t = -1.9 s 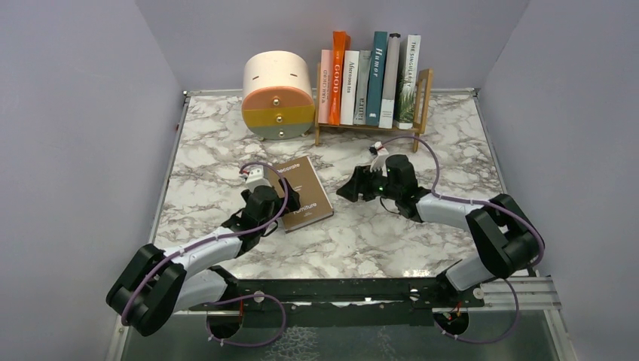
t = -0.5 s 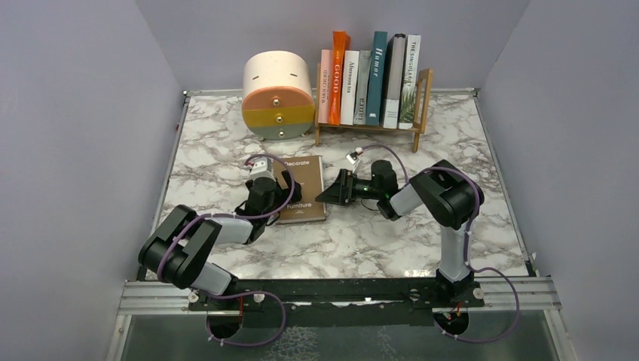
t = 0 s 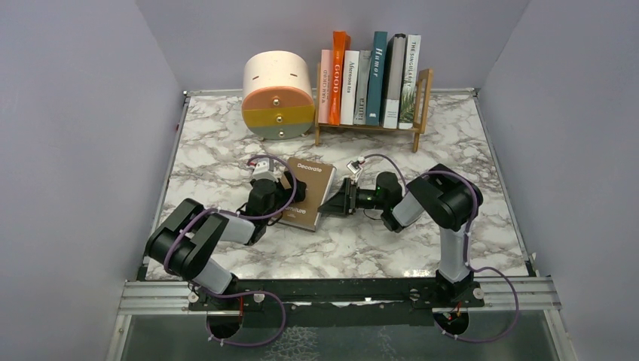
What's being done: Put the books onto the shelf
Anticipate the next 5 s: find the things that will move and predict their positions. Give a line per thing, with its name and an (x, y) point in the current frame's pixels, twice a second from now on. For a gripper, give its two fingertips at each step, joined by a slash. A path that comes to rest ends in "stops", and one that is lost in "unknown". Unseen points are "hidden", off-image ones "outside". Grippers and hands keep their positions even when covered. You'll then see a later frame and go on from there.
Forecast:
brown Decorate Furniture book: (307, 193) (309, 194) (313, 192) (315, 193) (316, 193) (318, 194) (317, 195) (316, 200) (319, 197) stops
robot's left gripper: (283, 188)/(305, 183) (286, 188)/(308, 183) (291, 187)/(312, 182) (289, 183)/(310, 178) (293, 182)/(313, 178) stops
robot's right gripper: (318, 209)/(322, 210) (319, 205)/(327, 207) (320, 194)/(335, 201) (317, 193)/(329, 199) (320, 198)/(330, 204) (321, 196)/(335, 206) (320, 197)/(334, 206) (322, 198)/(335, 207) (320, 199)/(330, 206) (317, 205)/(324, 210) (317, 204)/(323, 209)

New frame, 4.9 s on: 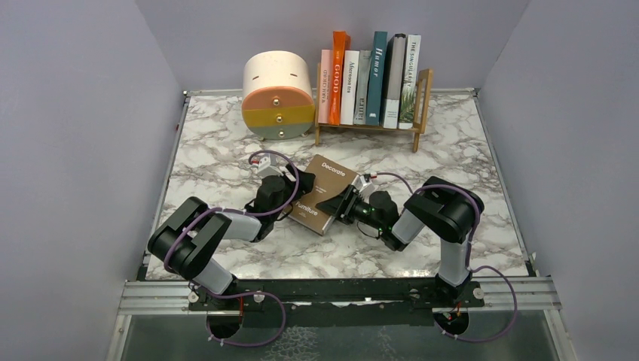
brown Decorate Furniture book: (323, 194) (321, 197) (323, 199) (328, 192) (343, 169) (389, 107) (454, 53) (453, 68) (428, 82) (420, 88) (416, 91)
robot's left gripper: (298, 181)/(312, 174) (296, 183)/(312, 176) (291, 180)/(307, 173) (271, 174)/(290, 166) (265, 180)/(285, 171) (263, 174)/(289, 164) (264, 176)/(291, 167) stops
robot's right gripper: (317, 204)/(323, 209) (319, 205)/(325, 210) (324, 207)/(331, 212) (331, 201)/(335, 203) (343, 184)/(348, 185) (389, 109)/(399, 109) (442, 71)/(454, 73) (439, 85)/(450, 86) (420, 94)/(429, 94) (411, 104)/(420, 104) (409, 103)/(417, 103)

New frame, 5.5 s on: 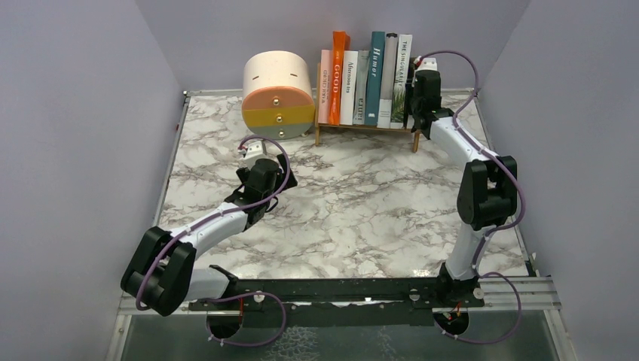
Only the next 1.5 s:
robot's right gripper: (409, 102)/(417, 101) (407, 101)/(420, 102) (416, 83)/(440, 87) (432, 130)/(458, 140)

